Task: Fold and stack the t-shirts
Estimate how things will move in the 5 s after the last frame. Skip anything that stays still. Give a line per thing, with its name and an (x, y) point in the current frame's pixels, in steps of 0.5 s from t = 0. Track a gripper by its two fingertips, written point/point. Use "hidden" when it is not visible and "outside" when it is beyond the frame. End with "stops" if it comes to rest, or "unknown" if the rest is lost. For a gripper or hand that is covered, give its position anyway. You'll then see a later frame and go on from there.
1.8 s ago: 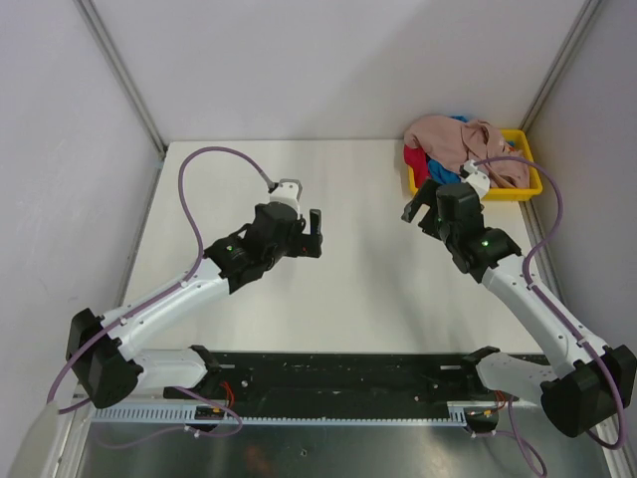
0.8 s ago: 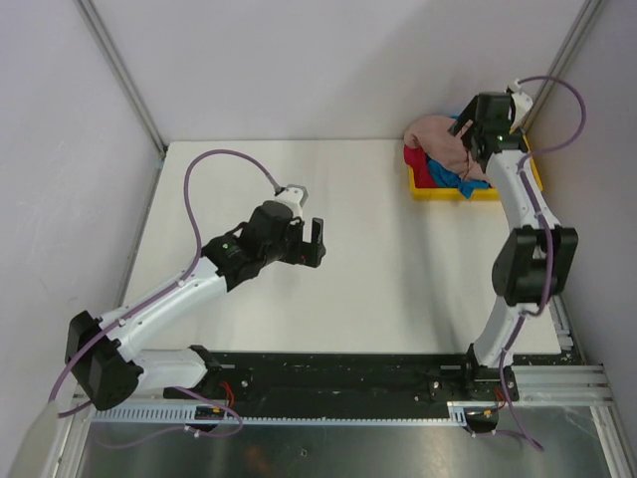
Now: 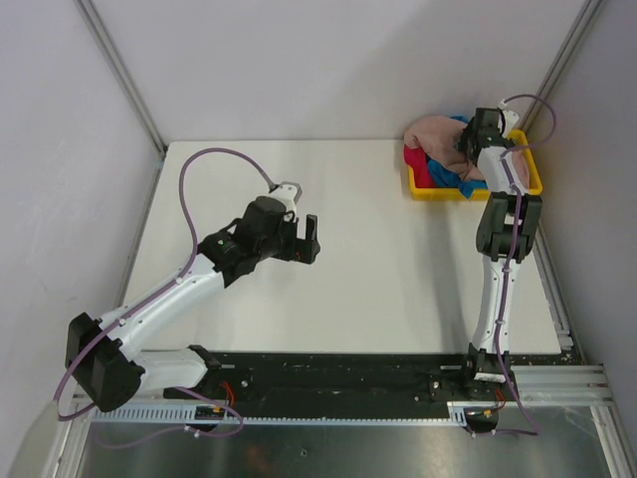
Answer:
pink printed t-shirt: (466, 151) (467, 150) (477, 132) (465, 110) (390, 145) (353, 210) (348, 221) (347, 219) (345, 216) (336, 218) (330, 219)
robot's left gripper: (286, 240)/(318, 247) (284, 240)/(317, 246) (283, 239)/(315, 245) (281, 238)/(313, 244) (281, 239)/(314, 244) (277, 253)/(309, 257) (309, 279)/(333, 285) (333, 291)/(355, 298) (334, 287)/(336, 287) (236, 251)/(236, 251) (215, 255)/(215, 255)
robot's right gripper: (467, 150)/(490, 163) (486, 148)/(486, 148) (514, 90)/(514, 90) (486, 39)/(486, 39) (428, 35)/(428, 35) (357, 185)/(386, 192) (404, 201)/(433, 212) (411, 214)/(438, 226) (408, 220)/(434, 232) (400, 226)/(425, 237) (379, 229)/(397, 235)

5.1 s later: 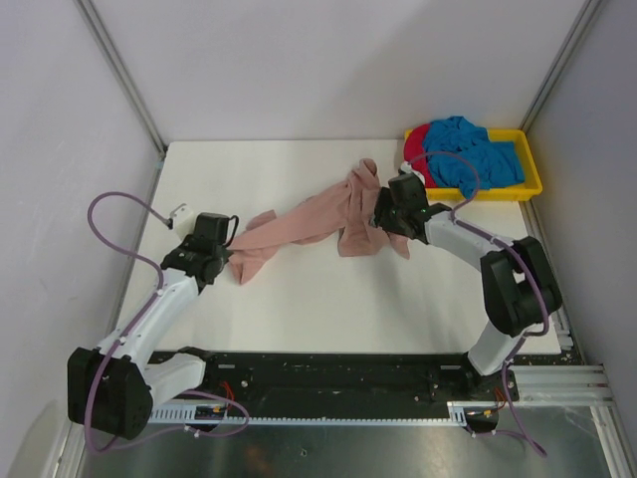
pink printed t-shirt: (328, 219) (327, 219) (327, 219) (327, 219) (327, 219) (327, 218) (323, 206) (349, 216) (322, 210) (304, 142) (312, 188)
robot's left gripper: (214, 255)/(214, 255) (212, 256)/(212, 256) (212, 257)/(212, 257) (211, 256)/(211, 256) (211, 256)/(211, 256) (210, 252)/(210, 252) (189, 207)/(189, 207) (169, 218)/(169, 218) (176, 168)/(176, 168) (104, 68)/(104, 68) (186, 263)/(193, 257)
robot's right gripper: (373, 221)/(390, 226) (374, 197)/(390, 201) (369, 183)/(384, 187) (373, 186)/(387, 190) (371, 187)/(381, 191) (375, 185)/(375, 185) (424, 133)/(424, 133) (481, 146)/(481, 146) (439, 121)/(439, 121) (464, 27)/(464, 27) (405, 227)/(408, 229)

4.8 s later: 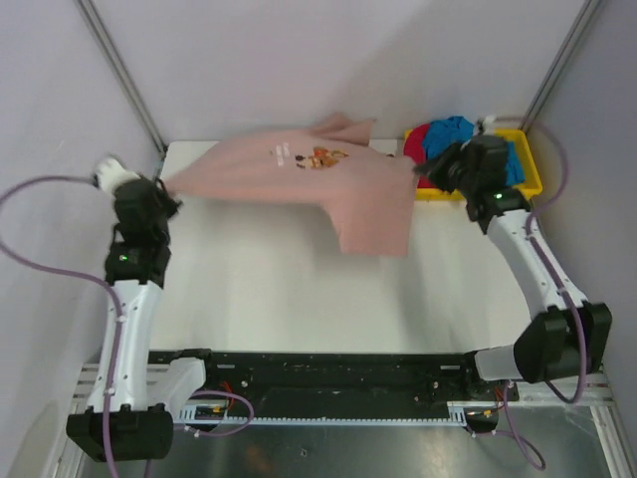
pink printed t-shirt: (320, 174) (295, 216) (295, 216) (295, 216) (295, 216) (294, 216) (294, 217) (293, 217) (292, 218) (292, 219) (294, 226)
robot's left gripper: (162, 190)/(162, 190) (185, 291)/(200, 274) (177, 301)/(186, 286) (180, 301)/(187, 290) (180, 288)/(186, 279) (181, 296)/(187, 287) (183, 290)/(183, 290) (174, 287)/(174, 287) stops
robot's right gripper: (416, 166)/(416, 166) (403, 236)/(421, 246) (397, 277)/(411, 282) (383, 276)/(396, 280) (376, 280)/(389, 283) (376, 280)/(388, 283) (376, 280)/(387, 284) (380, 295)/(393, 297) (386, 304)/(400, 306) (387, 302)/(391, 303) (384, 318)/(384, 318)

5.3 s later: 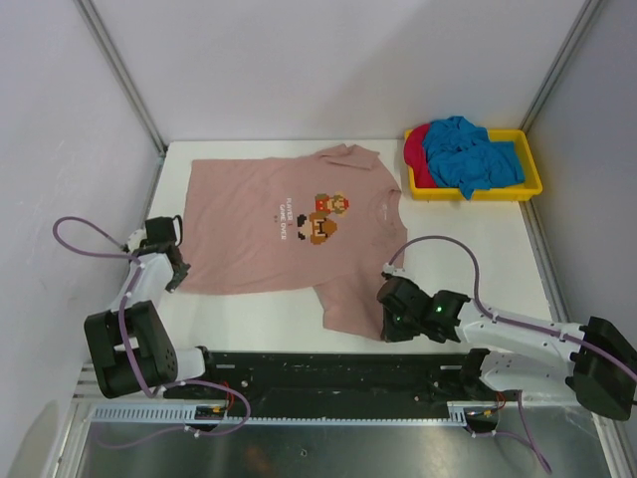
robot's left gripper: (174, 284)/(174, 284) (172, 285)/(172, 285) (173, 285)/(173, 285) (173, 285)/(173, 285) (173, 285)/(173, 285) (165, 281)/(165, 281) (160, 286)/(160, 286) (178, 242)/(178, 242) (183, 245)/(183, 245) stops
robot's right gripper: (384, 336)/(384, 336) (393, 295)/(410, 297) (395, 279)/(409, 283) (390, 284)/(401, 286) (391, 284)/(393, 285) (398, 285)/(398, 285) (406, 288)/(406, 288) (396, 245)/(396, 245) (403, 242)/(403, 242) stops

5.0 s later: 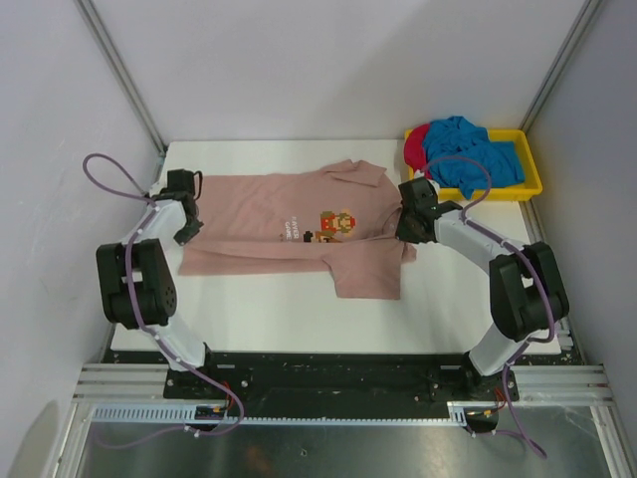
robot's left gripper: (184, 241)/(184, 241) (176, 238)/(195, 223) (190, 253)/(208, 239) (192, 255)/(209, 242) (193, 254)/(211, 241) (196, 254)/(213, 242) (198, 258)/(213, 247) (204, 258)/(211, 253) (206, 245)/(214, 239) (206, 236)/(214, 229) (195, 244)/(206, 234)
robot's right gripper: (403, 238)/(403, 238) (396, 235)/(414, 239) (386, 291)/(402, 292) (384, 293)/(399, 293) (385, 273)/(385, 273) (375, 219)/(375, 219) (364, 194)/(364, 194) (370, 188)/(370, 188) (368, 189)/(373, 192) (377, 193)/(389, 198) (410, 251)/(420, 256)

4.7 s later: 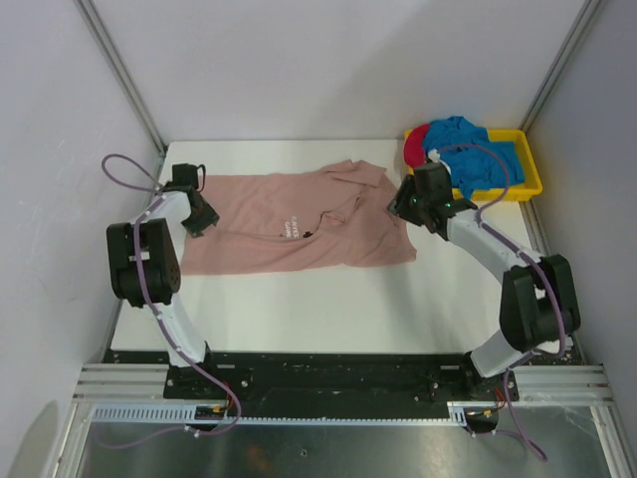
robot's left gripper: (203, 233)/(213, 225) (196, 258)/(206, 248) (195, 276)/(205, 265) (191, 284)/(201, 272) (188, 286)/(198, 273) (187, 286)/(197, 274) (184, 287)/(193, 275) (181, 285)/(190, 273) (178, 281)/(186, 269) (182, 275)/(186, 268) (176, 272)/(176, 272)
robot's right gripper: (390, 208)/(402, 213) (410, 253)/(419, 258) (406, 254)/(415, 259) (406, 256)/(416, 260) (404, 255)/(417, 260) (407, 255)/(420, 261) (406, 255)/(416, 259) (405, 255)/(413, 258) (403, 255)/(410, 258) (404, 255)/(408, 257) (407, 260)/(407, 260)

